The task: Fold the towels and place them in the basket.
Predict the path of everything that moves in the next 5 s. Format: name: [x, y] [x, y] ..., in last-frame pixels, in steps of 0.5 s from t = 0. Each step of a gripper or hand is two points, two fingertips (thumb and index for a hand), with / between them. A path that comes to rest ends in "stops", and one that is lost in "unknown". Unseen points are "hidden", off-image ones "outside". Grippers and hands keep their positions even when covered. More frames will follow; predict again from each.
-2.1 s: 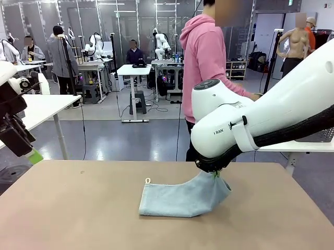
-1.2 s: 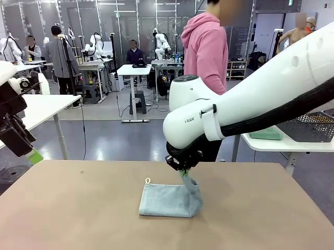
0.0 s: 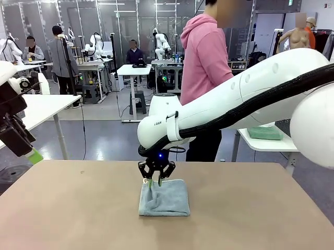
robot's right gripper: [164, 183]/[145, 183] [165, 183]/[146, 182] [168, 181]/[145, 181] [167, 182]/[145, 181] [167, 182]/[145, 181] [175, 176]/[152, 174] [203, 187]/[182, 177] [198, 198]/[182, 185] [193, 199]/[178, 186] [181, 196]/[176, 191] [177, 195]/[176, 195]

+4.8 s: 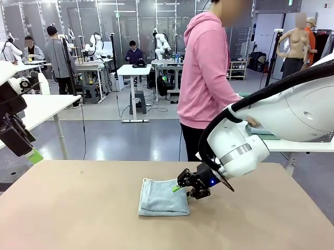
light blue towel with loop: [164, 198] [163, 198] [161, 198] [164, 198] [197, 196] [229, 197] [253, 197] [262, 199] [264, 202] stops
green towel with loop: [248, 96] [248, 96] [248, 96] [248, 96] [248, 96] [257, 90] [266, 78] [255, 70] [223, 83] [195, 107] [187, 124]
hand on the left: [258, 123]/[255, 126] outside outside outside [216, 132]/[212, 135] [212, 133]/[209, 135] [196, 136]/[192, 139] [167, 140]/[164, 143] [146, 138]/[144, 141] [145, 130]/[144, 134] [171, 120]/[170, 124]
hand on the right: outside outside [239, 100]/[243, 99] [243, 93]/[247, 93] [251, 94]/[256, 95] [261, 79]/[264, 82] [264, 59]/[266, 61] [253, 44]/[256, 46] [228, 54]/[232, 55] [196, 79]/[198, 82] [184, 99]/[186, 104]
robot's right gripper: [182, 198]/[173, 190] [177, 196]/[176, 194] [177, 196]/[176, 195] [178, 195]/[177, 194] [210, 187]/[209, 186] [248, 187]/[246, 187] [270, 190]/[269, 189] [284, 186]/[268, 183] [291, 184]/[271, 182] stops

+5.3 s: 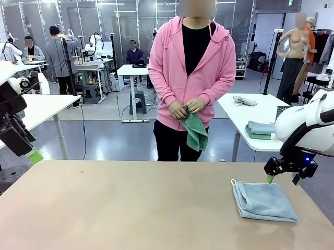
green towel with loop: [195, 129] [185, 142] [164, 149] [151, 154] [150, 161] [152, 172] [154, 128] [144, 159] [144, 206] [149, 203] [149, 203]
hand on the left: [186, 114]/[185, 118] [170, 126]/[169, 130] [144, 131]/[142, 135] [128, 136]/[127, 140] [126, 142]/[125, 147] [127, 149]/[127, 155] [117, 97]/[116, 103] [100, 98]/[97, 106] [114, 169]/[115, 179] [118, 167]/[118, 178] [139, 149]/[139, 153]
hand on the right: [186, 105]/[188, 109] [188, 121]/[190, 127] [175, 130]/[177, 134] [167, 134]/[169, 138] [169, 140]/[171, 144] [174, 150]/[176, 154] [184, 104]/[190, 108] [189, 103]/[194, 109] [185, 178]/[189, 182] [190, 175]/[198, 177] [202, 149]/[214, 154]
robot's left gripper: [38, 160]/[33, 142] [38, 159]/[32, 141] outside outside outside stops
robot's right gripper: [293, 183]/[269, 181] [294, 175]/[270, 173] [324, 136]/[299, 134] outside outside stops

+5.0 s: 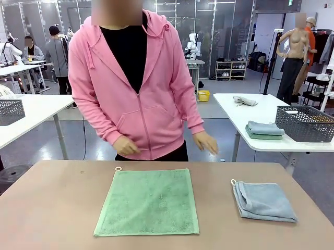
beige towel: [245, 101] [245, 101] [245, 101] [245, 101] [245, 101] [244, 101] [240, 101] [236, 101] [232, 101] [230, 102] [232, 104]
hand on the left: [139, 149]/[139, 153] [160, 146]/[159, 151] [164, 153]/[161, 158] [196, 135]/[192, 139] [226, 117]/[223, 122] [241, 105]/[240, 109] [239, 104]/[243, 107] [236, 101]/[240, 104] [233, 96]/[235, 100] [232, 95]/[233, 98] [238, 95]/[239, 98]
hand on the right: [202, 149]/[214, 154] [203, 135]/[213, 137] [201, 126]/[208, 129] [190, 118]/[193, 120] outside outside outside outside outside outside outside
robot's left gripper: outside outside outside outside [6, 139]/[17, 110] [33, 163]/[42, 135] [35, 165]/[45, 136] [61, 199]/[70, 171] [81, 220]/[89, 193] [88, 231]/[95, 205] [90, 239]/[98, 215]
robot's right gripper: outside outside outside outside [280, 157]/[292, 186] [256, 165]/[266, 195] [257, 168]/[267, 198] [227, 191]/[236, 219] [208, 212]/[216, 240] [202, 221]/[208, 249] [197, 219]/[203, 246]

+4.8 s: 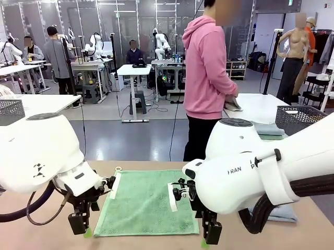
beige towel: [231, 103] [233, 104] [234, 106] [233, 108] [233, 106] [242, 102] [247, 106] [250, 110] [247, 111] [249, 110] [252, 110]
hand on the left: [236, 94]/[235, 97] [242, 96]/[243, 99] [244, 102]/[246, 104] [240, 110]/[243, 112] [241, 104]/[243, 107] [260, 93]/[262, 96] [260, 102]/[263, 104] [253, 114]/[252, 117] [243, 115]/[239, 119] [255, 109]/[251, 112] [267, 107]/[266, 111]
robot's left gripper: [90, 236]/[98, 211] [94, 240]/[100, 216] [96, 244]/[103, 221] [96, 247]/[102, 224] [96, 249]/[102, 226] [96, 249]/[102, 226] [99, 241]/[101, 236] [100, 242]/[102, 234] [102, 239]/[102, 237] [104, 230]/[105, 228] [104, 208]/[104, 206]
robot's right gripper: [199, 220]/[204, 247] [195, 220]/[201, 247] [194, 219]/[200, 245] [193, 220]/[198, 245] [192, 220]/[198, 245] [193, 219]/[198, 243] [196, 230]/[197, 233] [196, 227]/[197, 234] [198, 230]/[198, 232] [198, 223]/[198, 225] [195, 200]/[195, 203]

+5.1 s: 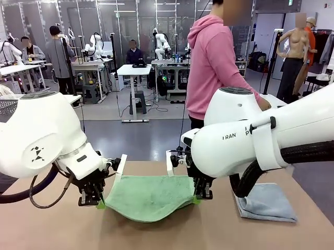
green towel with loop: [150, 197] [150, 197] [149, 195] [150, 194] [151, 190] [151, 187] stops
robot's left gripper: [103, 207]/[104, 205] [103, 207]/[104, 205] [107, 186]/[107, 185] [110, 178]/[110, 177] [110, 171]/[111, 169] [116, 169]/[117, 168] [115, 168]/[115, 167] [115, 170]/[116, 162] [113, 166]/[115, 155] stops
robot's right gripper: [196, 200]/[196, 202] [195, 200]/[195, 202] [191, 186]/[191, 189] [191, 176]/[191, 178] [192, 172]/[192, 174] [188, 170]/[188, 171] [192, 169]/[191, 170] [192, 163]/[190, 171] [191, 157]/[189, 167] [191, 154]/[189, 167] [192, 154]/[189, 167]

